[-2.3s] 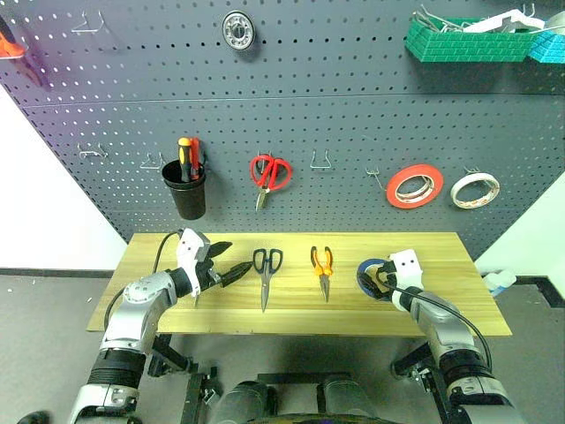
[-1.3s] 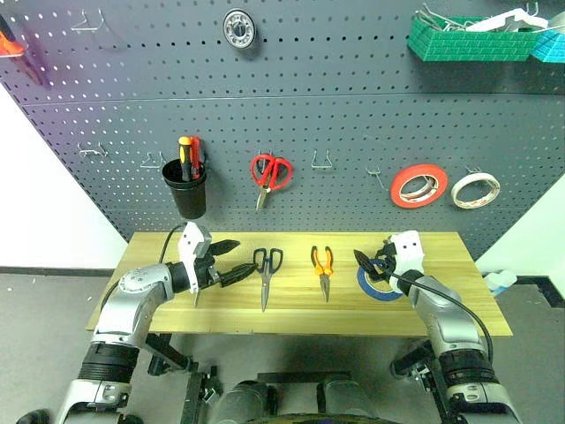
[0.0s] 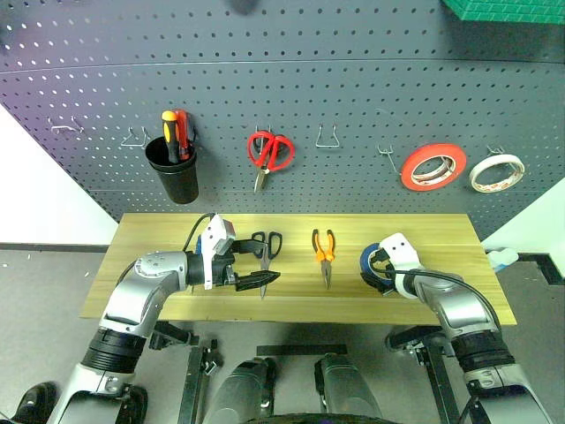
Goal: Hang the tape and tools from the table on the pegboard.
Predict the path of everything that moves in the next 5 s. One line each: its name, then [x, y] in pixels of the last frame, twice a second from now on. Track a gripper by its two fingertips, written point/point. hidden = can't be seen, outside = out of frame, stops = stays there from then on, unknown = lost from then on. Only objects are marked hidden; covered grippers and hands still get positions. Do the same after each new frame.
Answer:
blue tape roll: [383, 263] [386, 265] [387, 266] [386, 259] [385, 251] [386, 221] [394, 187] [400, 180] [396, 184] [388, 185] [383, 186]
left gripper: [267, 245]/[281, 274] [267, 246]/[281, 276] [267, 246]/[281, 276] [264, 241]/[278, 270] [260, 233]/[276, 262] [254, 223]/[269, 250] [248, 216]/[264, 244] [247, 217]/[264, 245] [248, 218]/[265, 248] [248, 220]/[265, 251] [228, 226]/[246, 254]
right gripper: [360, 274]/[379, 253] [360, 284]/[374, 260] [368, 278]/[375, 267] [368, 270]/[375, 264] [366, 263]/[375, 258] [365, 236]/[377, 232] [369, 204]/[383, 200] [373, 197]/[388, 192] [364, 209]/[385, 201] [348, 225]/[380, 211] [331, 242]/[352, 227]

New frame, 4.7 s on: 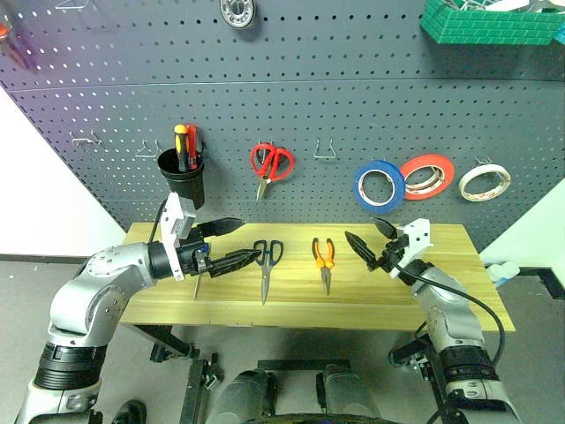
blue tape roll: [379, 186] [386, 185] [390, 182] [392, 179] [388, 178] [388, 178] [393, 177] [392, 175] [394, 175] [399, 175] [401, 176]
orange-handled pliers: [324, 263] [327, 263] [326, 261] [328, 259] [327, 257] [327, 256] [327, 256] [325, 254] [324, 251] [328, 243] [326, 218]
dark blue scissors: [267, 264] [269, 263] [267, 261] [268, 259] [267, 257] [267, 256] stops
blue screwdriver: [201, 266] [203, 264] [201, 262] [200, 260] [200, 258] [200, 258] [200, 257] [199, 256] [199, 255] stops
left gripper: [245, 222]/[262, 252] [217, 229]/[236, 256] [211, 231]/[231, 260] [213, 234]/[233, 263] [214, 234]/[234, 262] [215, 233]/[236, 262] [215, 233]/[237, 262] [216, 233]/[237, 261] [215, 231]/[237, 259] [213, 227]/[234, 255] [213, 217]/[233, 245]
right gripper: [344, 231]/[373, 217] [321, 249]/[338, 233] [315, 248]/[328, 225] [313, 255]/[324, 231] [312, 258]/[322, 235] [313, 254]/[326, 234] [313, 257]/[328, 240] [318, 258]/[327, 251] [317, 256]/[328, 250] [318, 248]/[335, 243] [316, 226]/[334, 215]

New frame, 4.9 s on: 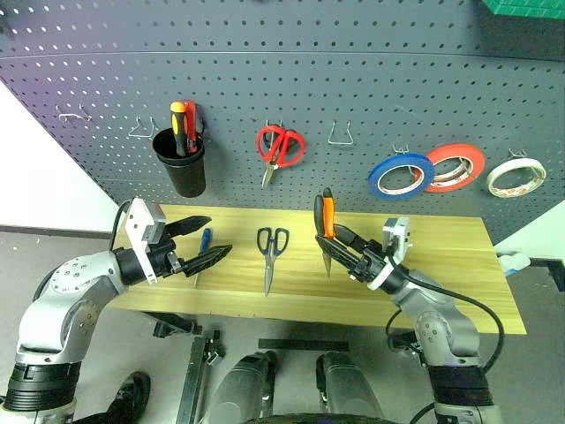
blue tape roll: [401, 176] [400, 177] [400, 177] [391, 177] [379, 174] [377, 174] [376, 175] [382, 177] [381, 177] [384, 178] [388, 178]
orange-handled pliers: [326, 229] [329, 176] [332, 123] [344, 89] [350, 92] [349, 74] [333, 84] [329, 79] [326, 88] [323, 105] [326, 125]
dark blue scissors: [270, 253] [270, 254] [269, 255] [267, 255] [261, 256] [259, 256] [259, 256] [262, 256] stops
blue screwdriver: [202, 253] [202, 253] [202, 254] [200, 254] [194, 258] [192, 258] [192, 259] [195, 258] stops
left gripper: [212, 218]/[232, 246] [215, 214]/[236, 241] [219, 209]/[240, 237] [220, 210]/[242, 237] [222, 216]/[244, 242] [222, 216]/[245, 242] [221, 220]/[242, 246] [219, 224]/[242, 250] [218, 224]/[240, 251] [217, 228]/[240, 255] [216, 228]/[240, 256]
right gripper: [316, 237]/[334, 225] [316, 184]/[338, 175] [317, 131]/[342, 126] [327, 98]/[355, 94] [331, 96]/[358, 95] [330, 79]/[359, 79] [315, 90]/[343, 88] [312, 86]/[341, 84] [310, 95]/[339, 91] [310, 111]/[336, 105] [313, 129]/[341, 122]

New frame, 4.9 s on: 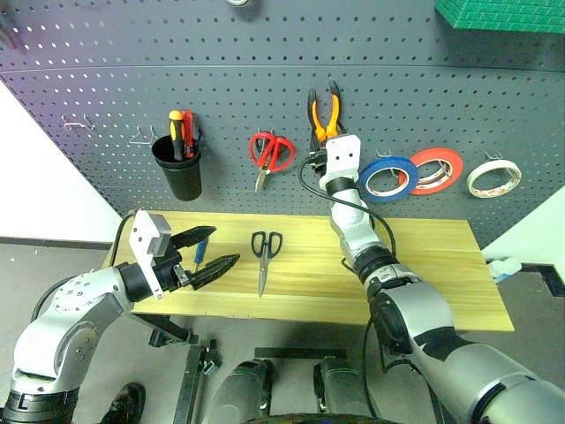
orange-handled pliers: [326, 123] [329, 132] [331, 136] [331, 136] [332, 136] [334, 136] [335, 135] [336, 133] [338, 131] [339, 128] [334, 125]
left gripper: [216, 228]/[240, 255] [217, 230]/[241, 257] [217, 231]/[241, 257] [220, 229]/[243, 255] [228, 229]/[251, 253] [237, 230]/[261, 250] [245, 232]/[271, 248] [247, 237]/[274, 248] [248, 244]/[275, 253] [249, 252]/[275, 259] [251, 255]/[269, 260]
right gripper: [313, 128]/[339, 122] [313, 131]/[350, 123] [311, 117]/[356, 105] [324, 97]/[370, 88] [332, 110]/[372, 99] [338, 172]/[365, 151] [344, 233]/[358, 203] [347, 258]/[356, 224] [352, 266]/[360, 229] [358, 273]/[365, 234] [369, 273]/[375, 233]

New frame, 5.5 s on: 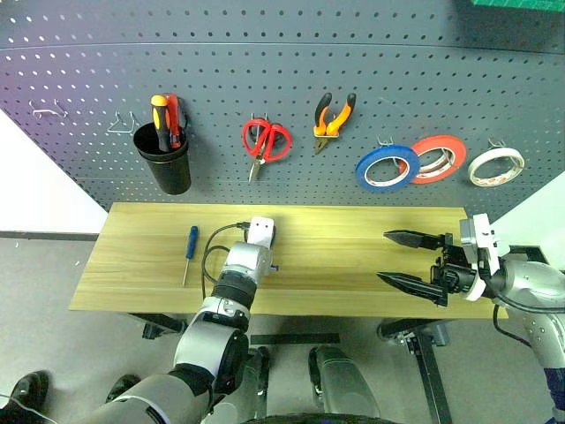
dark blue scissors: [258, 251] [260, 250] [262, 226] [267, 202] [280, 200] [272, 182] [265, 164] [264, 160] [267, 161] [265, 157] [263, 156]
left gripper: [252, 258]/[263, 261] [256, 257]/[261, 259] [257, 235]/[262, 237] [258, 212]/[264, 215] [267, 206]/[274, 210] [259, 190]/[268, 195] [251, 175]/[262, 179] [251, 172]/[262, 176] [255, 172]/[266, 175] [254, 168]/[265, 171] [247, 167]/[268, 175]
right gripper: [376, 274]/[383, 233] [378, 268]/[386, 229] [387, 262]/[395, 224] [396, 266]/[401, 227] [412, 264]/[413, 228] [425, 261]/[427, 225] [437, 258]/[441, 223] [440, 257]/[444, 222] stops

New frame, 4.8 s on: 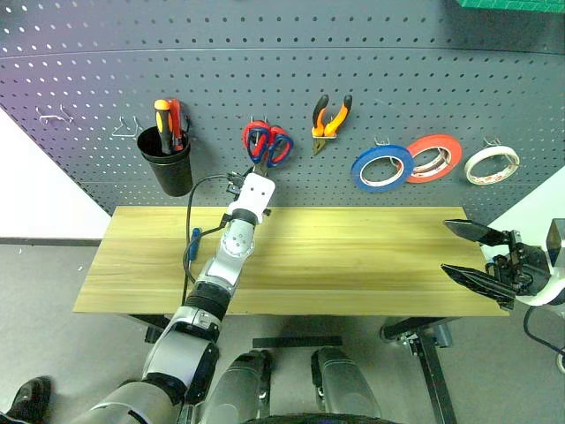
blue tape roll: [382, 167] [380, 167] [384, 168] [384, 168] [385, 167] [391, 162] [394, 158] [395, 155] [395, 153] [397, 154] [399, 160]
orange-handled pliers: [328, 125] [325, 125] [325, 126] [328, 126] [329, 125] [332, 118] [335, 111] [335, 107] [337, 104] [339, 105] [341, 113]
dark blue scissors: [264, 156] [260, 155] [264, 156] [266, 156] [265, 154] [266, 148] [265, 143] [263, 138] [263, 136] [265, 137] [271, 144]
blue screwdriver: [192, 253] [191, 254] [192, 254] hidden [194, 254] hidden hidden hidden hidden hidden [230, 209]
left gripper: [252, 167]/[264, 170] [239, 166]/[275, 181] [216, 190]/[251, 204] [183, 227]/[219, 236] [165, 238]/[201, 243] [167, 243]/[202, 249] [169, 241]/[203, 248] [175, 236]/[201, 241] [185, 239]/[193, 241] [199, 238]/[207, 242] [223, 211]/[232, 217]
right gripper: [441, 265]/[443, 221] [441, 257]/[445, 215] [434, 258]/[434, 214] [417, 260]/[416, 216] [417, 262]/[416, 219] [422, 274]/[421, 229] [430, 283]/[429, 236] [432, 293]/[428, 239] [432, 285]/[429, 233] [432, 271]/[429, 222] [436, 260]/[426, 215]

